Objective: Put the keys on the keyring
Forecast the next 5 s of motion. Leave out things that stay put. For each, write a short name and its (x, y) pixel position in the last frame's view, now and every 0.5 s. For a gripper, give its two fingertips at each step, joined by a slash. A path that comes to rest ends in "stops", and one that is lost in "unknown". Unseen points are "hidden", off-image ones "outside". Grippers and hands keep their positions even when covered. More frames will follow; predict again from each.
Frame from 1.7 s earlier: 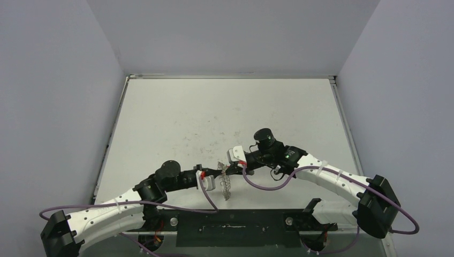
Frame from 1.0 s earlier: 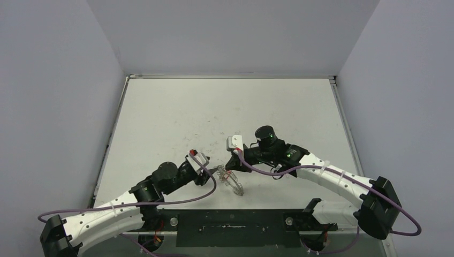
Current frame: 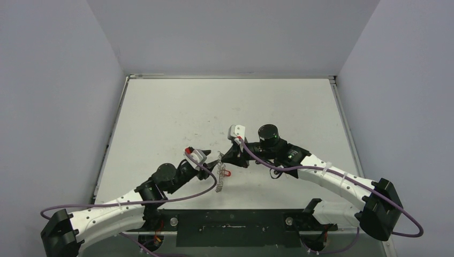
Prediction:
large metal keyring: (221, 173) (223, 173) (224, 171) (225, 170) (226, 172) (224, 170) (221, 167) stops
key with red tag: (226, 173) (226, 175) (226, 173) (224, 171) (222, 179) (223, 175) (223, 172) (223, 168) (214, 176) (212, 180) (207, 181)
robot's left gripper: (211, 151)/(218, 159) (211, 152)/(218, 160) (213, 152)/(220, 160) (215, 152)/(221, 159) (218, 156)/(221, 161) (218, 159)/(219, 160) (217, 159)/(218, 160) (215, 159)/(216, 160) stops
robot's right gripper: (221, 160)/(221, 158) (222, 158)/(222, 157) (222, 158)/(222, 156) (221, 158)/(222, 156) (219, 158)/(219, 156) (219, 158)/(219, 157) (218, 159)/(218, 157) (219, 161)/(221, 147) (220, 160)/(221, 152) (216, 159)/(218, 151) (223, 154)/(225, 148)

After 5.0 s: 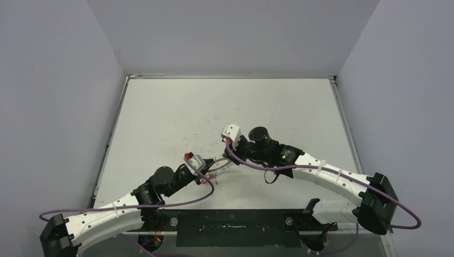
large metal keyring: (221, 164) (220, 164) (221, 165) (221, 166) (225, 170) stops
key with black tag: hidden hidden hidden hidden (279, 170) (279, 170) (279, 170) (279, 170) (277, 166) (274, 157) (251, 151)
robot's left gripper: (213, 159)/(215, 161) (213, 159)/(215, 161) (213, 159)/(215, 161) (215, 161)/(216, 162) (218, 167)/(218, 169) stops
robot's right gripper: (223, 155)/(226, 148) (217, 167)/(220, 151) (218, 158)/(220, 152) (227, 153)/(231, 145) (240, 149)/(247, 138) (269, 147)/(278, 146) (283, 163)/(288, 164) (282, 164)/(286, 165) (282, 166)/(284, 166) (277, 158)/(278, 158) (249, 148)/(250, 148)

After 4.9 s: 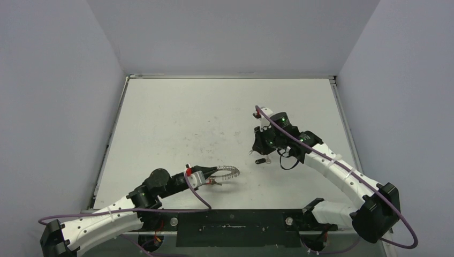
large metal keyring: (224, 173) (226, 175) (227, 176) (228, 177) (227, 177) (226, 177) (226, 177) (227, 178) (228, 180) (230, 183) (230, 184)
key with black tag: (253, 150) (242, 157) (231, 163) (225, 168) (223, 167) (222, 166) (221, 166) (221, 167) (222, 169) (224, 172) (225, 174)
robot's left gripper: (217, 167)/(218, 169) (219, 170)/(220, 172) (220, 171)/(221, 172) (221, 171)/(221, 172) (221, 171)/(221, 173) (220, 170)/(221, 172) (220, 171)/(220, 172) (220, 170)/(220, 172) (221, 172)/(221, 174) (222, 177)/(223, 178) (223, 177)/(223, 179)
robot's right gripper: (254, 148)/(255, 147) (237, 155)/(238, 154) (227, 167)/(227, 165) (225, 170)/(225, 168) (222, 170)/(223, 169) (223, 168)/(223, 167) (223, 169)/(224, 167) (227, 160)/(234, 144) (230, 170)/(229, 153) (228, 177)/(224, 168) (224, 179)/(221, 174)

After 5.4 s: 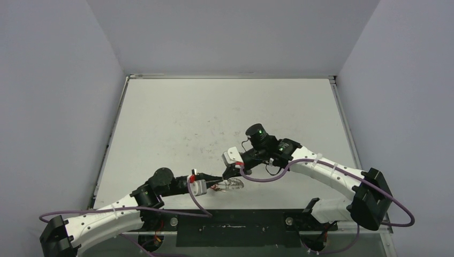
large metal keyring: (229, 185) (226, 183) (225, 175) (231, 182) (228, 182) (227, 180) (225, 180) stops
key with red tag: (216, 188) (215, 187) (228, 171) (225, 190) (223, 184) (224, 183) (223, 182) (219, 182) (214, 180) stops
robot's left gripper: (223, 178)/(223, 180) (218, 166)/(220, 175) (218, 160)/(221, 168) (223, 166)/(224, 171) (224, 167)/(225, 170) (226, 167)/(227, 168) (224, 167)/(224, 169) stops
robot's right gripper: (223, 178)/(222, 176) (225, 169)/(225, 167) (225, 166)/(225, 164) (227, 170)/(227, 168) (226, 170)/(226, 168) (227, 171)/(227, 169) (225, 169)/(225, 165) (228, 167)/(228, 161) (226, 174)/(225, 164) (222, 169)/(221, 164) (222, 171)/(221, 167)

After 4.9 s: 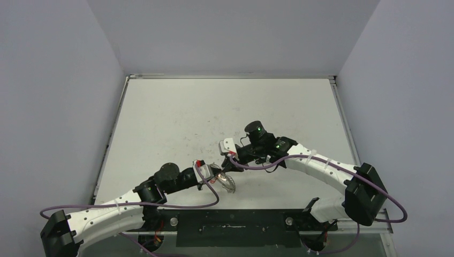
robot's left gripper: (221, 169)/(221, 171) (221, 169)/(221, 171) (216, 162)/(220, 172) (219, 165)/(221, 172) (222, 169)/(223, 172) (223, 169)/(224, 171) (222, 168)/(223, 170) stops
robot's right gripper: (222, 171)/(221, 167) (223, 172)/(223, 170) (223, 167)/(223, 166) (225, 171)/(225, 170) (225, 172)/(224, 170) (224, 172)/(224, 170) (223, 172)/(222, 166) (225, 167)/(224, 156) (219, 166)/(218, 158) (220, 167)/(218, 159) (225, 171)/(222, 161)

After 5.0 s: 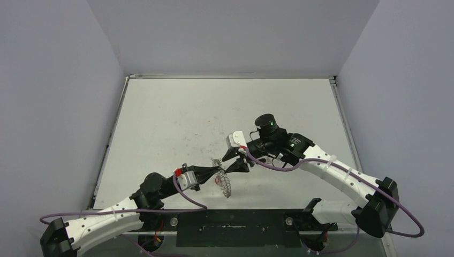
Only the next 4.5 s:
robot's left gripper: (220, 167)/(220, 168) (220, 167)/(220, 168) (218, 165)/(220, 169) (212, 158)/(216, 167) (217, 164)/(220, 173) (220, 165)/(222, 170) (223, 166)/(224, 168) (223, 166)/(224, 168) (221, 167)/(222, 169) (219, 166)/(220, 167)

